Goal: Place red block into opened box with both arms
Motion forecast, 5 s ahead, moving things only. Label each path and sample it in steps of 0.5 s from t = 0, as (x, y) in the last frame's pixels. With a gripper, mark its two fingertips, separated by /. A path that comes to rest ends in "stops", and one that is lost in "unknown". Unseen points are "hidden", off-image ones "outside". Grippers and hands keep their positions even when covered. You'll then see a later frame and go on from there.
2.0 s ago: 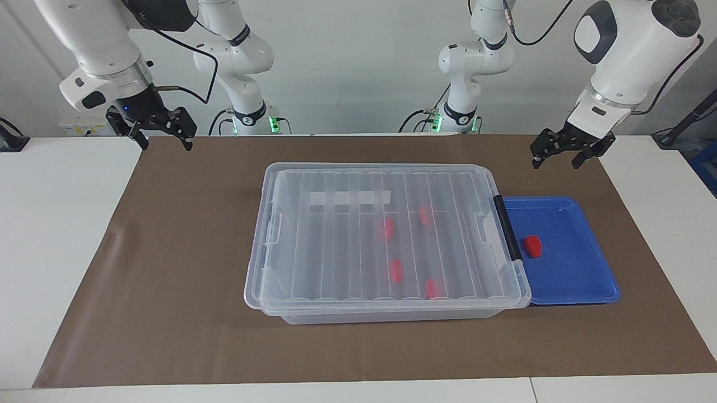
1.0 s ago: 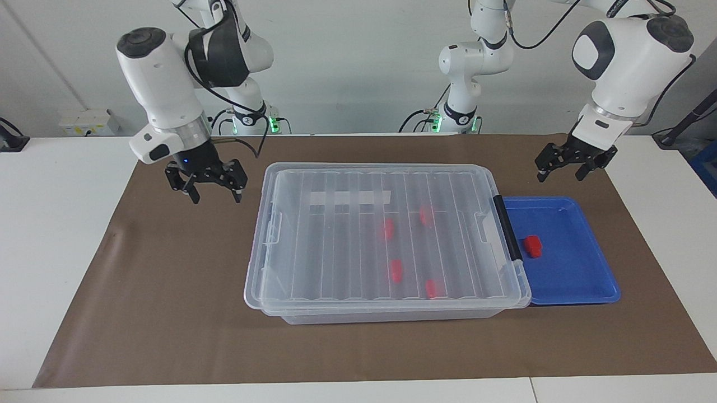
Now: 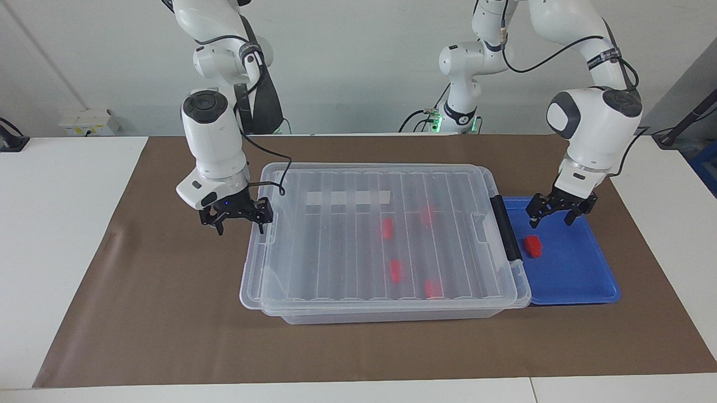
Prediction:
clear plastic lid: (378, 231) (355, 231) (328, 231) (307, 230) (295, 229) stops
red block: (533, 246) (533, 246) (534, 247) (535, 247) (540, 246) (557, 236) (539, 217) (489, 226) (461, 245) (449, 255) (449, 259)
robot's left gripper: (535, 227)/(567, 224) (536, 248)/(565, 243) (527, 249)/(554, 245) (527, 250)/(549, 246) (532, 250)/(542, 249) (548, 238)/(559, 237) (529, 216)/(540, 213) (479, 229)/(490, 225) (453, 248)/(464, 244) (441, 259)/(451, 256) (442, 263)/(452, 260)
robot's right gripper: (222, 232)/(259, 231) (200, 231)/(239, 232) (173, 230)/(212, 232) (153, 226)/(192, 229) (139, 224)/(179, 226) (133, 199)/(176, 202) (134, 145)/(176, 147) (141, 145)/(182, 148) stops

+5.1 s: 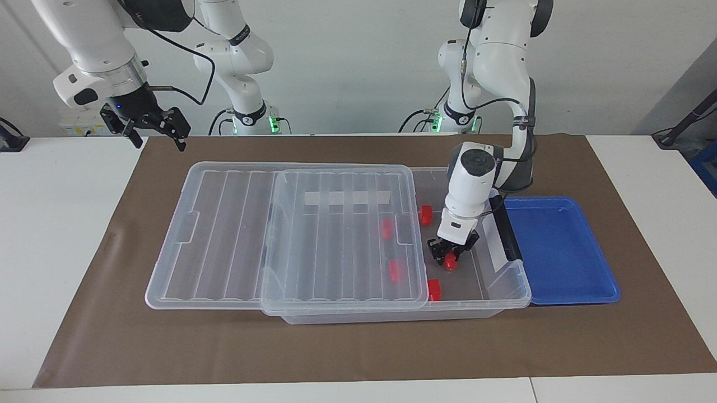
clear plastic lid: (295, 229) (295, 229) (295, 229) (295, 229) (295, 230) (307, 231) (341, 231) (373, 231) (378, 231) stops
robot's left gripper: (441, 264)/(454, 260) (435, 262)/(461, 253) (451, 232)/(479, 219) (490, 204)/(523, 193) (532, 187)/(569, 180) (522, 183)/(558, 179) (532, 182)/(568, 178) stops
robot's right gripper: (141, 145)/(181, 148) (141, 147)/(179, 149) (148, 159)/(155, 160) (148, 197)/(149, 197) (158, 234)/(158, 234) (178, 240)/(178, 240) (213, 240)/(214, 240) (248, 236)/(248, 236) (251, 236)/(251, 236) (240, 237)/(252, 236) (179, 211)/(218, 213)

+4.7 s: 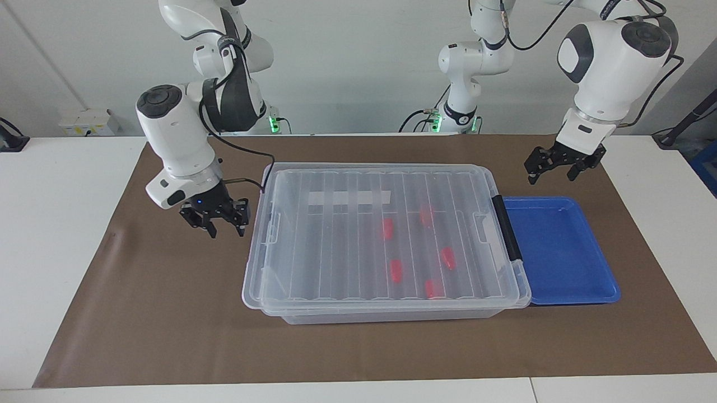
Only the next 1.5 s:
robot's right gripper: (217, 235)/(241, 234) (158, 189)/(198, 193) (147, 146)/(187, 150) (139, 148)/(180, 150)

